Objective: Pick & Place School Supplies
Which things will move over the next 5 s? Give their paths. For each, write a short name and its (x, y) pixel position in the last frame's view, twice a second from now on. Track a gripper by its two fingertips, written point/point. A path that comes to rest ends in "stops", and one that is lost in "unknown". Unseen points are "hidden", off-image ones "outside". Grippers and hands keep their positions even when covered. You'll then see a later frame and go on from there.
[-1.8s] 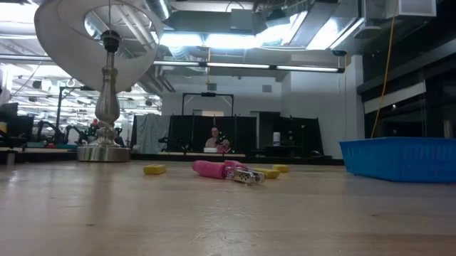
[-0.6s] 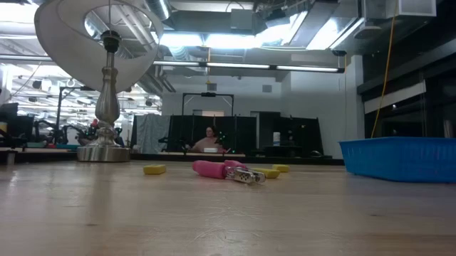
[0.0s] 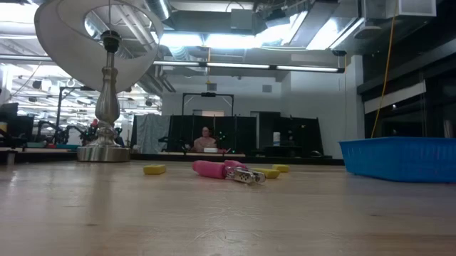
pink-handled hole punch: hidden hidden hidden (279, 9) (401, 65) (428, 100) (420, 116) (407, 124) (405, 141) hidden hidden
robot's right gripper: outside outside outside outside (357, 43)/(361, 43) (398, 77)/(402, 78) (392, 91)/(397, 91) (385, 98)/(389, 98) (384, 125)/(388, 125) (379, 130)/(387, 130) (364, 126)/(376, 127)

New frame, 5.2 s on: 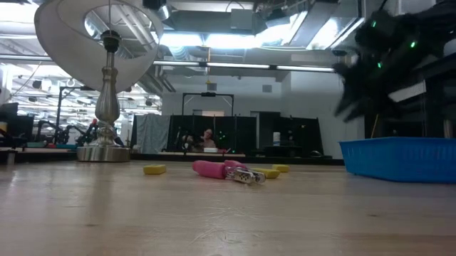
robot's left gripper: outside (185, 40)/(185, 21) (156, 28)/(149, 14) outside outside outside outside outside outside outside outside
robot's right gripper: (335, 110)/(344, 116) (313, 21)/(315, 39) outside/(280, 3) (261, 104)/(249, 100) (236, 126)/(225, 121) (238, 141)/(228, 137) (231, 153)/(221, 149) (223, 150)/(203, 142) (175, 108)/(189, 123) (186, 151)/(202, 159) (194, 152)/(212, 157)

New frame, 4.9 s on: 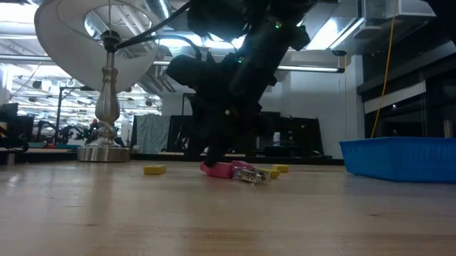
pink-handled hole punch: (234, 171) (242, 171) (243, 171) (244, 171) (219, 131) (235, 90) (324, 93) (367, 103) (376, 115) (385, 127) (389, 131)
robot's right gripper: (192, 153)/(209, 159) (199, 145)/(219, 151) (219, 150)/(238, 152) (221, 165)/(241, 166) (214, 160)/(218, 162) (232, 79)/(235, 79) (313, 91)/(315, 91) (371, 103)/(375, 104) (374, 107)/(375, 109) (383, 120)/(385, 122) (385, 124)/(387, 126)

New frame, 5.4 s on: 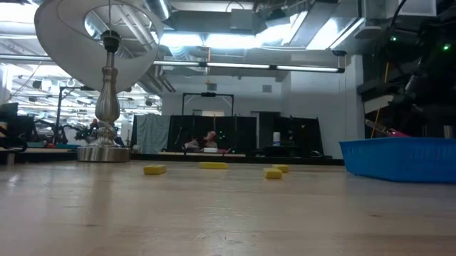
pink-handled hole punch: (393, 134) (392, 146) stops
robot's right gripper: (396, 130)/(398, 132) (396, 131)/(405, 137) (359, 104)/(367, 113) (299, 1)/(298, 15) (308, 57)/(300, 56) (286, 123)/(280, 121) (275, 124)/(278, 125) (274, 130)/(280, 132) (270, 147)/(297, 155) (269, 156)/(295, 162) (265, 169)/(290, 166)

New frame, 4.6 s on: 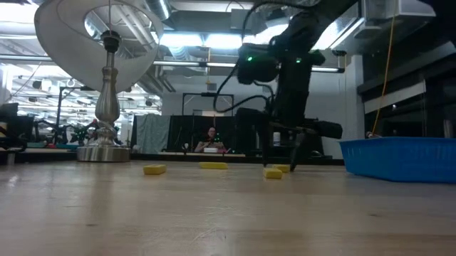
yellow eraser: (281, 169) (281, 169) (272, 167) (262, 166) (298, 105) hidden hidden hidden hidden hidden hidden
robot's right gripper: (265, 160)/(291, 164) (265, 168)/(290, 166) (267, 168)/(282, 168) (259, 162)/(267, 162) (286, 98)/(293, 97) (369, 97)/(378, 98) (402, 141)/(413, 142) (386, 136)/(408, 139) (288, 85)/(307, 96) (260, 147)/(282, 152) (267, 160)/(289, 162)

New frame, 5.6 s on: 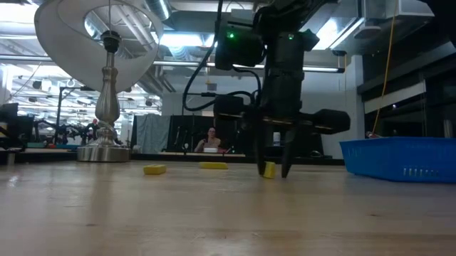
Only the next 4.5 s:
yellow eraser: (269, 170) (305, 131) (390, 119) hidden hidden hidden hidden hidden hidden hidden
yellow eraser: (155, 169) (155, 169) (155, 169) (155, 169) (155, 169) (155, 169) (155, 169) (156, 167) (161, 162) (166, 158)
robot's left gripper: outside outside outside (116, 0)/outside (121, 110)/(139, 105) (160, 133)/(177, 128) (154, 155)/(171, 150) (152, 166)/(169, 162) (133, 174)/(150, 172) (138, 174)/(142, 173)
robot's right gripper: (260, 167)/(282, 170) (271, 163)/(276, 163) (413, 101)/(418, 101) (410, 121)/(438, 119) (368, 67)/(396, 75) (347, 34)/(369, 47) (352, 32)/(373, 44) (353, 29)/(373, 42) stops

